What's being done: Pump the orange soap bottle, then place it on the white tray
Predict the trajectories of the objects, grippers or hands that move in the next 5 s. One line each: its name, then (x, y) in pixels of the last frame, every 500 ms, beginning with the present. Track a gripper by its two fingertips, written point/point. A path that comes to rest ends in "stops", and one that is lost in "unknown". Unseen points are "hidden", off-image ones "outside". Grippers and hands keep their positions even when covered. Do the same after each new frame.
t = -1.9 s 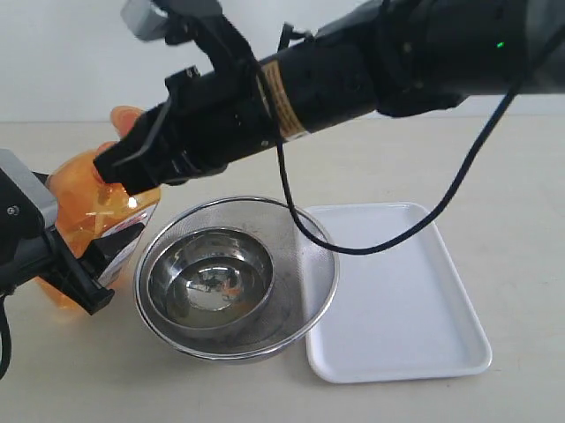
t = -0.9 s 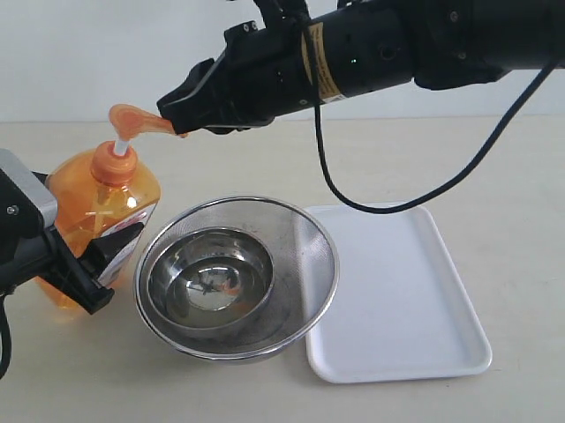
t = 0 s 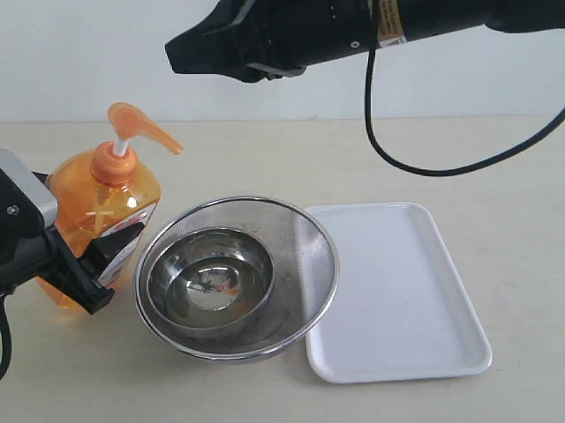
robot's right gripper: (167, 61)/(181, 56) (168, 79)/(190, 69) (165, 129)/(170, 126) (161, 132)/(165, 130) (121, 110)/(126, 107) (113, 159)/(118, 156) (109, 166)/(114, 163) (165, 93)/(165, 93) (146, 108)/(146, 108) (145, 95)/(146, 95) (109, 92)/(109, 92)

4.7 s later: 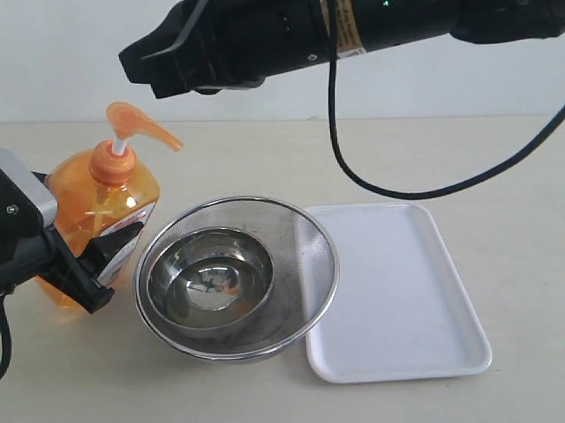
robot's right gripper: (124, 66)/(124, 66) (114, 109)/(114, 109) (108, 118)/(108, 118) (100, 125)/(100, 125) (119, 174)/(119, 174) (107, 91)/(107, 91) (163, 111)/(163, 110) (145, 127)/(145, 126) (121, 80)/(121, 80) (109, 119)/(109, 119) (98, 133)/(98, 133)

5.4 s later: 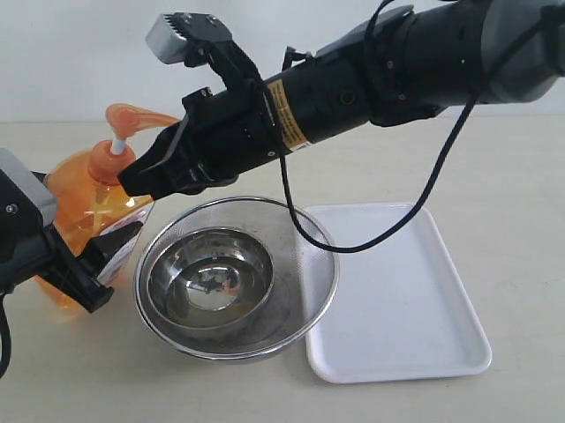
orange soap pump bottle: (96, 215) (97, 215) (97, 215) (99, 216) (96, 215) (93, 213) (79, 199) (71, 179) (75, 86) (250, 57) (402, 111)
robot's left gripper: (93, 181)/(137, 225) (94, 181)/(138, 225) (94, 181)/(138, 225) (94, 181)/(139, 225) (85, 179)/(132, 219) (82, 178)/(132, 210) (70, 169)/(123, 190) (55, 151)/(111, 168) (30, 31)/(88, 46) outside (395, 64)/(452, 93)
robot's right gripper: (120, 185)/(120, 185) (77, 118)/(77, 118) (151, 67)/(151, 67) (130, 104)/(130, 104) outside (386, 71)/(386, 71) (497, 224)/(497, 224) (533, 225)/(533, 225) (533, 225)/(533, 225) (545, 227)/(545, 227) outside

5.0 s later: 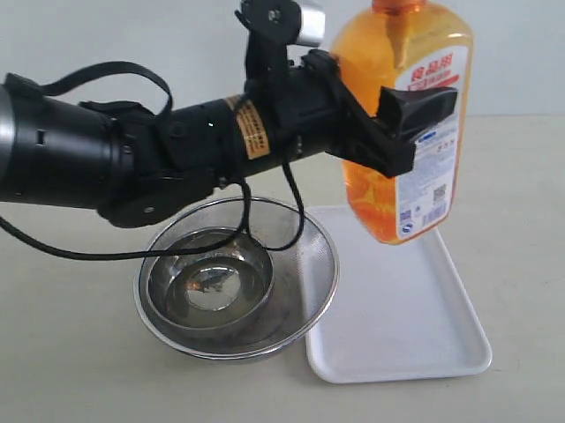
orange soap pump bottle: (402, 111) (416, 167) (397, 191) (388, 183) (385, 185) (395, 190) (399, 195) (398, 200) stops
robot's left gripper: (395, 64)/(452, 93) (413, 127)/(465, 161) (388, 159)/(437, 184) (379, 153)/(432, 170) (367, 153)/(425, 161) (383, 158)/(441, 177) (388, 140)/(454, 160) (387, 134)/(454, 161) (374, 141)/(463, 180) (342, 133)/(434, 190) (240, 142)/(333, 201)

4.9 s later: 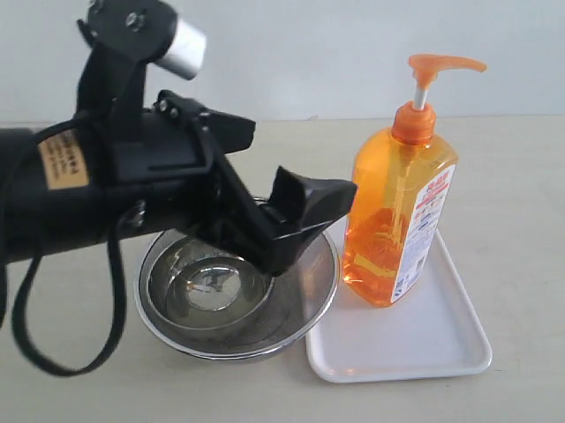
robot's left gripper: (258, 135)/(351, 195) (220, 161)/(309, 224) (220, 158)/(309, 222) (157, 95)/(252, 146) (1, 86)/(81, 86) outside outside outside outside outside outside

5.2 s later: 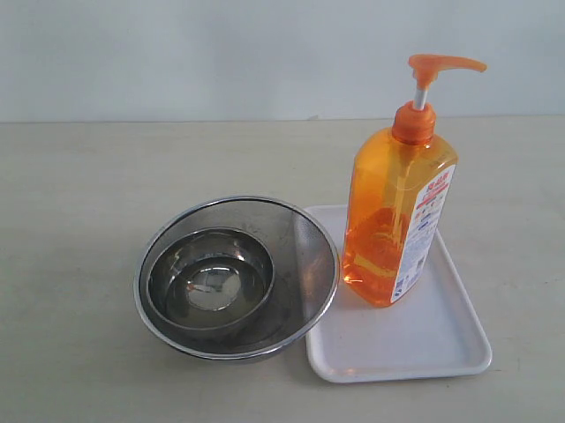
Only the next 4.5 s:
robot's right gripper: outside outside outside (502, 269)/(503, 269) (496, 266)/(497, 266) (538, 273)/(538, 273) (556, 267)/(556, 267) (548, 273)/(549, 273) (512, 265)/(512, 265) (539, 247)/(539, 247)

